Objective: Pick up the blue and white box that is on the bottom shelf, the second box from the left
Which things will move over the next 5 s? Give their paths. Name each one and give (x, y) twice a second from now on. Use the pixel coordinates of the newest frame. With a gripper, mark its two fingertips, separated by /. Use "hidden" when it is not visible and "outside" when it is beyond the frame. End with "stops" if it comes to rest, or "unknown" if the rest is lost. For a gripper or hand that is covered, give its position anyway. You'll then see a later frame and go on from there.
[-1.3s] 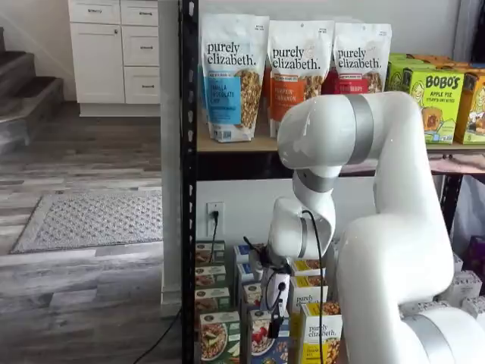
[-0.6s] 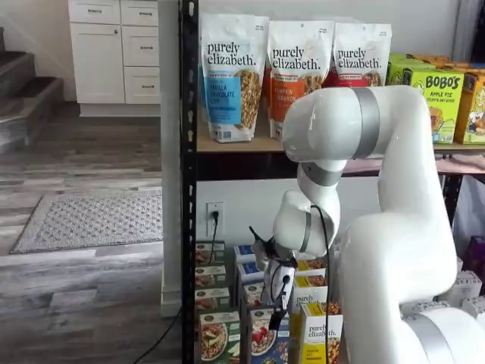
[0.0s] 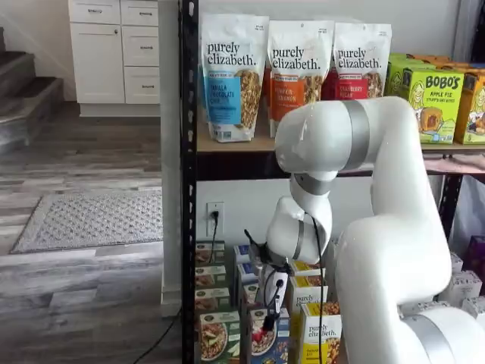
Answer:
robot gripper: (267, 331)/(264, 315) (266, 333)/(263, 317) (266, 335)/(263, 319) (267, 337)/(263, 321) (270, 338)/(267, 321) (275, 337)/(271, 320) (278, 336)/(273, 320) (279, 336)/(275, 320) (279, 335)/(275, 322) (278, 336)/(276, 327) (278, 335)/(276, 328)

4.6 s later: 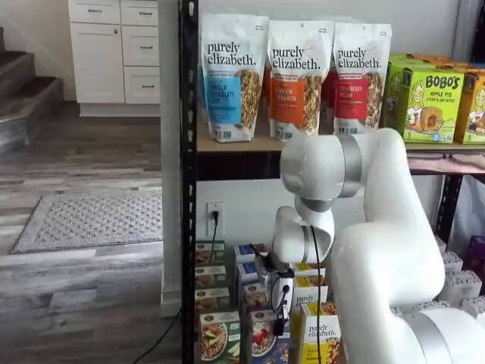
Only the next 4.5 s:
blue and white cereal box: (268, 346) (269, 347) (269, 347) (277, 353) (285, 358) (293, 362) (298, 361) (304, 356) (311, 337) (313, 325)
robot gripper: (278, 336)/(276, 328) (278, 334)/(276, 328) (278, 334)/(276, 328) (283, 339)/(281, 332) (288, 344)/(285, 336) (293, 348)/(290, 340) (300, 346)/(297, 338) (307, 340)/(304, 333) (313, 320)/(310, 313) (315, 304)/(312, 298)

